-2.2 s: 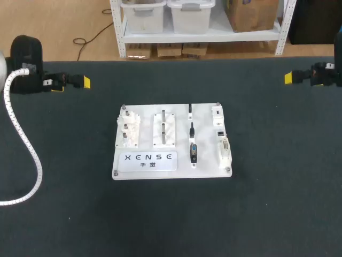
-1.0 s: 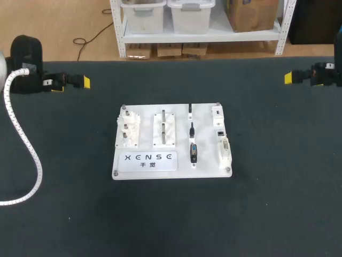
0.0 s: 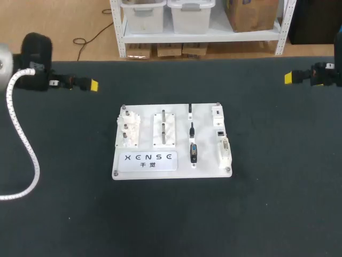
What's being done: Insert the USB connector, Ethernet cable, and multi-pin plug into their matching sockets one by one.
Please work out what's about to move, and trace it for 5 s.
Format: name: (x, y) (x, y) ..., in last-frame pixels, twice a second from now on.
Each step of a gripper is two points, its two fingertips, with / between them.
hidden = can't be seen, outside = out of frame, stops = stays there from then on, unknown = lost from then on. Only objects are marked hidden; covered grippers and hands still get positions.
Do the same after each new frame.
robot's left gripper: (72, 86)/(95, 88) (108, 92)/(124, 107) (120, 94)/(122, 117) (126, 95)/(127, 117) (125, 102)/(126, 126) (122, 104)/(123, 128) (117, 104)/(120, 128) stops

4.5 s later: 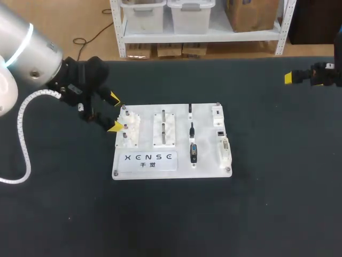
robot's right gripper: (287, 80)/(311, 82) (287, 80)/(311, 82) (287, 80)/(311, 82) (269, 76)/(295, 77) (206, 84)/(237, 84) (181, 97)/(212, 97) (179, 101)/(209, 102) (180, 108)/(210, 109) (180, 108)/(210, 109) (183, 111)/(213, 113) (181, 111)/(208, 113)

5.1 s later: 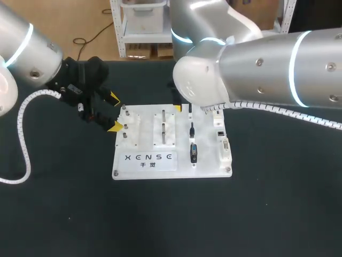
small black USB connector: (190, 108) (190, 108) (190, 107) (197, 101) (212, 102) (220, 107) stops
robot's right gripper: (182, 111)/(207, 112) (185, 109)/(199, 110) (190, 109)/(193, 110) (192, 99)/(195, 100) (216, 104)/(219, 104) (219, 107)/(222, 107) stops

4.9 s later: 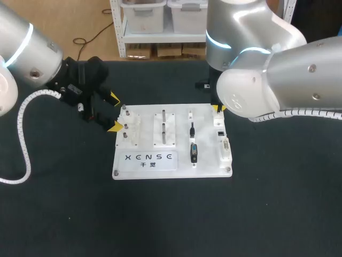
black Ethernet plug: (192, 130) (192, 130) (192, 130) (192, 130) (192, 130) (200, 128) (216, 124) (221, 126) stops
robot's right gripper: (219, 109)/(222, 109) (219, 111)/(222, 111) (200, 102)/(222, 103) (183, 129)/(215, 130) (191, 131)/(202, 132) (191, 125)/(196, 125) (213, 122)/(218, 122) (221, 125)/(225, 126) stops

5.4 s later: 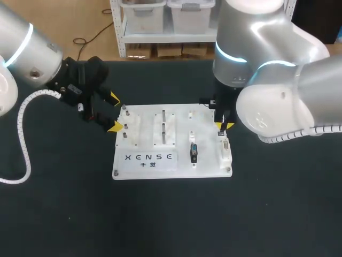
black and blue multi-pin plug: (193, 153) (194, 153) (194, 153) (194, 153) (193, 153) (193, 153) (193, 153) (193, 152) (202, 140) (220, 136) (225, 137)
robot's right gripper: (222, 127)/(226, 127) (223, 129)/(227, 130) (222, 130)/(227, 131) (220, 130)/(226, 131) (204, 121)/(230, 123) (182, 143)/(216, 144) (184, 150)/(205, 150) (191, 152)/(197, 152) (197, 138)/(203, 138) (219, 134)/(225, 134) (223, 135)/(229, 135)

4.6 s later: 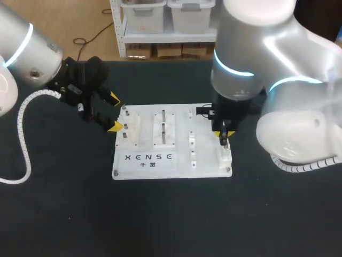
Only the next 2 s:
black and blue multi-pin plug: (223, 135) (225, 137) (227, 138) (227, 140) (228, 141)
robot's right gripper: (221, 134)/(227, 134) (223, 135)/(230, 135) (224, 137)/(230, 137) (224, 138)/(230, 138) (224, 140)/(231, 140)

